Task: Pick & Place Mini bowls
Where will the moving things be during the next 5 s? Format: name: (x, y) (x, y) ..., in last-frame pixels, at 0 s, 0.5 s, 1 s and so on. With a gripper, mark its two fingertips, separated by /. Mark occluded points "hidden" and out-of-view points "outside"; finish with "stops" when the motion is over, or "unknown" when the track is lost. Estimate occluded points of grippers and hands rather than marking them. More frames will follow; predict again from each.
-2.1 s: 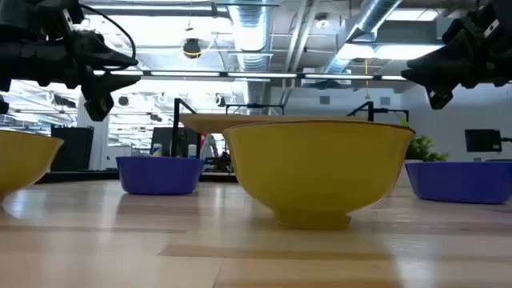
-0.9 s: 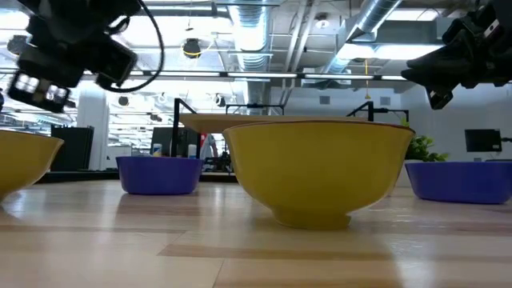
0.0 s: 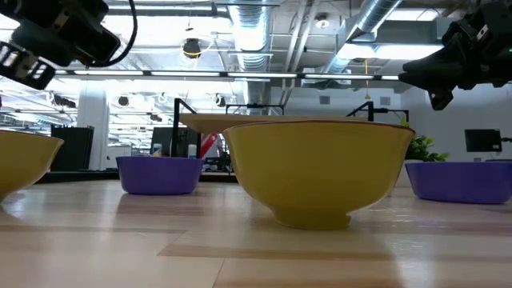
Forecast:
yellow mini bowl: (3, 165) (3, 165) (3, 165) (3, 165) (3, 165) (2, 165) (2, 165) (2, 149) (1, 111) (0, 73) (32, 25)
robot's left gripper: (90, 56)/(104, 37) outside outside outside outside outside outside outside outside outside outside

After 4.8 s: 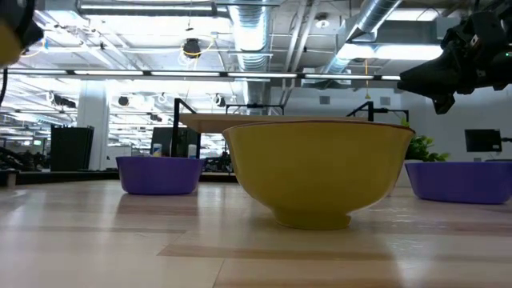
yellow mini bowl: (0, 42) (80, 0) (164, 0) (224, 0) (262, 13) (267, 36) (263, 39) (267, 51) (245, 92) (243, 91) (237, 99)
robot's left gripper: outside (45, 2)/(46, 1) outside (216, 4)/(216, 3) (255, 44)/(255, 43) (258, 58)/(258, 58) (247, 49)/(247, 48) (261, 66)/(261, 65) (227, 95)/(228, 95) (227, 95)/(227, 94) (220, 106)/(221, 106)

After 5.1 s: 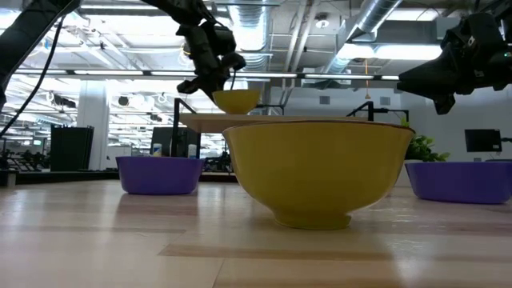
robot's left gripper: (221, 106)/(221, 105) (217, 105)/(217, 105) (212, 110)/(212, 110) (209, 110)/(210, 110) (209, 110)/(211, 110) (209, 111)/(211, 110) (208, 111)/(211, 110) (205, 105)/(214, 101) (199, 68)/(207, 62) (201, 44)/(209, 38) (215, 38)/(222, 29)

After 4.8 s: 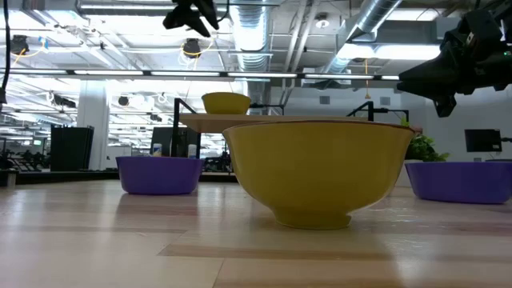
robot's left gripper: (211, 38)/(218, 30) (209, 34)/(215, 24) (199, 27)/(201, 13) (187, 49)/(188, 35) (171, 73)/(170, 60) (161, 86)/(158, 72) (160, 87)/(157, 73) (160, 87)/(157, 73) (158, 78)/(152, 63) (156, 73)/(149, 58) (156, 73)/(149, 58)
robot's right gripper: (398, 79)/(396, 87) (398, 79)/(396, 87) (398, 79)/(396, 87) (398, 79)/(396, 87) (396, 56)/(394, 64) (394, 38)/(390, 47) (356, 8)/(353, 17) (311, 20)/(310, 27) (298, 55)/(297, 59) (283, 51)/(282, 54) (301, 73)/(299, 74)

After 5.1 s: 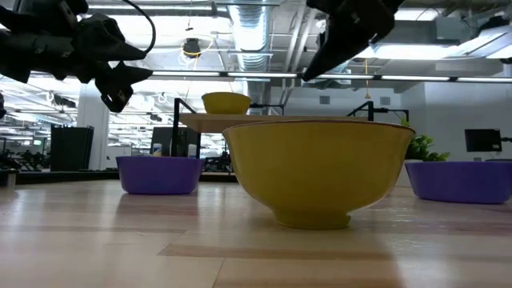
robot's right gripper: (307, 79)/(304, 81) (305, 120)/(300, 119) (314, 148)/(308, 146) (322, 151)/(316, 149) (325, 156)/(318, 154) (324, 156)/(316, 154) (323, 155)/(315, 153) (324, 180)/(315, 176) (312, 175)/(304, 171) (305, 166)/(304, 166) (307, 166)/(307, 166)

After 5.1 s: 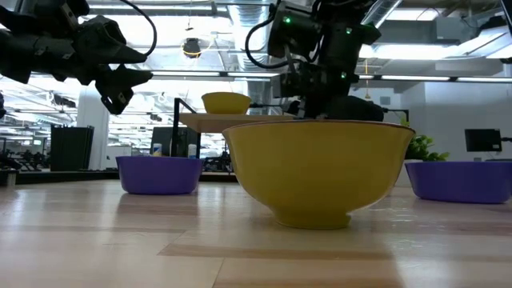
yellow mini bowl: hidden hidden hidden hidden (256, 67) (234, 19) (233, 27) (234, 48) (230, 69) stops
robot's right gripper: (307, 166)/(306, 166) (307, 166)/(306, 165) (306, 165)/(306, 165) (298, 146)/(298, 146) (261, 61)/(261, 61) (238, 22)/(238, 22) (239, 38)/(239, 38) (239, 50)/(239, 50) (235, 75)/(235, 74) (239, 78)/(239, 78) (234, 87)/(234, 86)

